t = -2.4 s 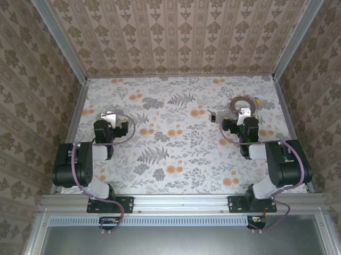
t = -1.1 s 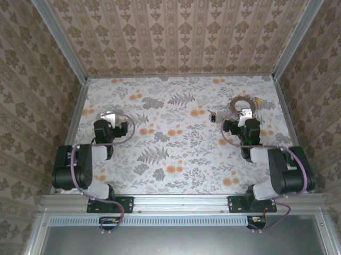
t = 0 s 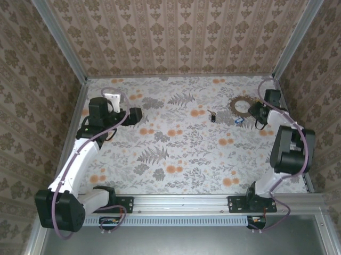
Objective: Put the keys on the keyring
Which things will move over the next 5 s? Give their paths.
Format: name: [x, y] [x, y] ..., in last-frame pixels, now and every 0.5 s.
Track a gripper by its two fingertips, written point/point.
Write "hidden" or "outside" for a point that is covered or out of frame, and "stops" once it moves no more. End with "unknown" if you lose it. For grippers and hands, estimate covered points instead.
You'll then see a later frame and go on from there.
metal disc with keyrings and tags: [242, 106] [242, 106] [241, 107] [229, 115] [213, 118] [203, 127] [193, 136] [184, 143] stops
key with black tag: [213, 116] [213, 116] [213, 116] [212, 116] [194, 117] [186, 121] [179, 125] [173, 127] stops
robot's left gripper: [123, 110]/[140, 110] [125, 110]/[144, 115] [124, 110]/[143, 116] [125, 111]/[144, 117] [126, 112]/[145, 118] [123, 114]/[143, 120] [124, 114]/[143, 121] [131, 115]/[149, 123] [149, 121]/[163, 136] [152, 124]/[165, 139] [153, 124]/[164, 140]
robot's right gripper: [252, 110]/[258, 116] [239, 101]/[245, 105] [228, 108]/[237, 113] [207, 114]/[216, 116] [191, 119]/[199, 121] [172, 141]/[180, 141] [165, 157]/[173, 156] [185, 135]/[194, 136] [201, 134]/[205, 139] [198, 133]/[200, 137] [200, 137]/[202, 141]

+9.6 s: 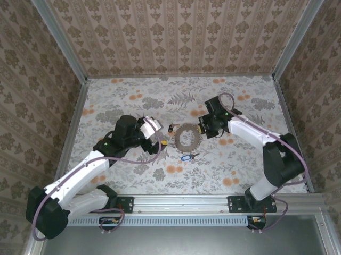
metal disc with keyrings and tags: [188, 138] [191, 136] [185, 149] [182, 147] [182, 145] [182, 145] [183, 146] [183, 145] stops
robot's left gripper: [154, 124]/[165, 141] [163, 123]/[173, 142] [170, 130]/[178, 147] [177, 138]/[181, 148] [179, 137]/[182, 143] [180, 138]/[182, 143] [182, 140]/[182, 142] [182, 140]/[182, 141] stops
robot's right gripper: [200, 130]/[200, 130] [192, 126]/[192, 126] [185, 138]/[185, 137] [184, 137]/[184, 137] [183, 136]/[183, 136] [183, 135]/[183, 135] [183, 137]/[187, 135] [186, 136]/[188, 134] [186, 134]/[188, 134] [186, 135]/[189, 135] [191, 135]/[192, 134]

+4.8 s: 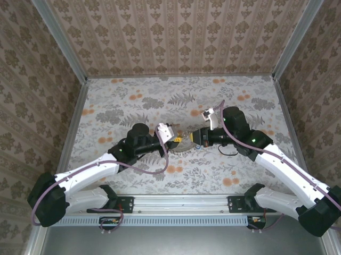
metal disc with keyrings and tags: [183, 142] [184, 145] [185, 145] [185, 145] [185, 146] [185, 146] [185, 144] [182, 142] [176, 147] [173, 151] [173, 155]
robot's left gripper: [181, 137]/[181, 139] [181, 139]/[182, 141] [182, 141]/[183, 142] [183, 141]/[183, 143] [183, 141]/[183, 142] [183, 141]/[184, 143] [182, 138]/[185, 145] [173, 130]/[178, 143] [174, 133]/[174, 139] [178, 145]/[177, 149] [174, 141]/[174, 148]
robot's right gripper: [190, 136]/[191, 136] [190, 135]/[190, 135] [187, 137]/[190, 136] [188, 138]/[190, 138] [187, 141]/[191, 140] [188, 140]/[189, 140] [191, 139]/[191, 139] [188, 134]/[188, 134] [182, 143]/[182, 143] [181, 144]/[181, 144] [181, 147]/[181, 147]

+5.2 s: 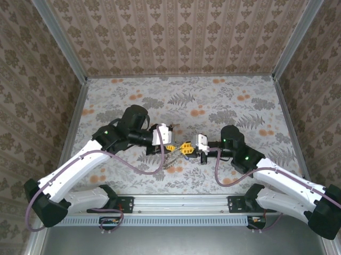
robot's left gripper: [175, 142]/[175, 148] [176, 143]/[176, 150] [174, 145]/[174, 152] [177, 147]/[177, 148] [174, 149]/[174, 150] [173, 147]/[173, 147] [174, 147]/[174, 147] [174, 147]/[174, 147] [174, 148]/[174, 148] stops
robot's right gripper: [180, 150]/[180, 150] [179, 150]/[179, 150] [179, 149]/[179, 149] [179, 147]/[179, 147] [181, 153]/[181, 149] [183, 163]/[183, 151] [181, 160]/[181, 146] [182, 157]/[181, 150] [185, 156]/[184, 148] [178, 151]/[178, 145] [176, 151]/[175, 145]

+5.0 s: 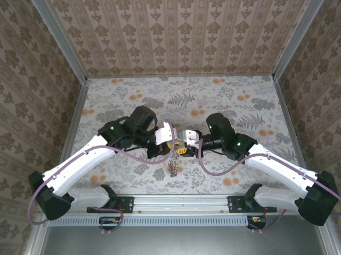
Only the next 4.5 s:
robot's left gripper: [173, 149]/[173, 150] [175, 149]/[175, 150] [174, 149]/[174, 149] [174, 149]/[175, 149] [174, 149]/[175, 149] [174, 149]/[174, 149] [174, 149]/[174, 149] [165, 144]/[166, 151] [166, 144]/[167, 149] [169, 147]/[169, 148]

